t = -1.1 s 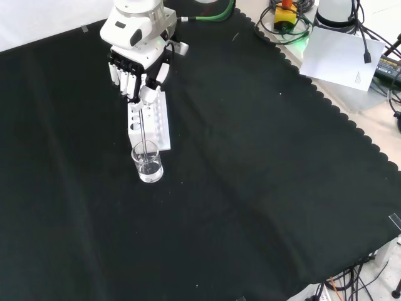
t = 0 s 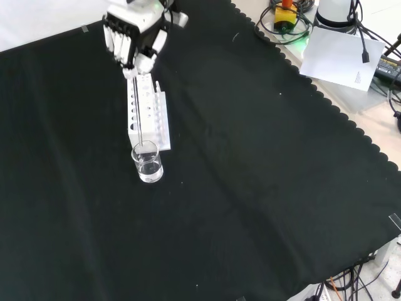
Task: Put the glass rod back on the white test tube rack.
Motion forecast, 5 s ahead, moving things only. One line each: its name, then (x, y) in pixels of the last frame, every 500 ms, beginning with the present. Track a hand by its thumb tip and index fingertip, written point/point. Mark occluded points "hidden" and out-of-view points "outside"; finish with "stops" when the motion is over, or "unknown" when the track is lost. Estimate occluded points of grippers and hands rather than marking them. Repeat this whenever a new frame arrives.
glass rod: (137, 106) (128, 75) (117, 34) (122, 21) (127, 28) (132, 36) (130, 39) (130, 45) (131, 55) (133, 69) (133, 70)
white five-fingered robot hand: (140, 67)/(130, 73) (133, 32)/(122, 36) (123, 0)/(109, 0) outside (132, 0)/(120, 0) (134, 5)/(123, 6) (133, 7)/(122, 8) (132, 12)/(121, 13) (132, 21)/(121, 22) (133, 38)/(123, 40) (133, 39)/(122, 41)

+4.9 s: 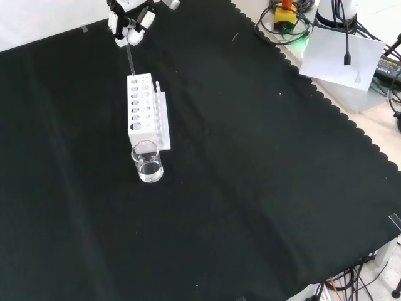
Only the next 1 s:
white five-fingered robot hand: (133, 41)/(122, 43) (135, 32)/(119, 32) (136, 24)/(116, 22)

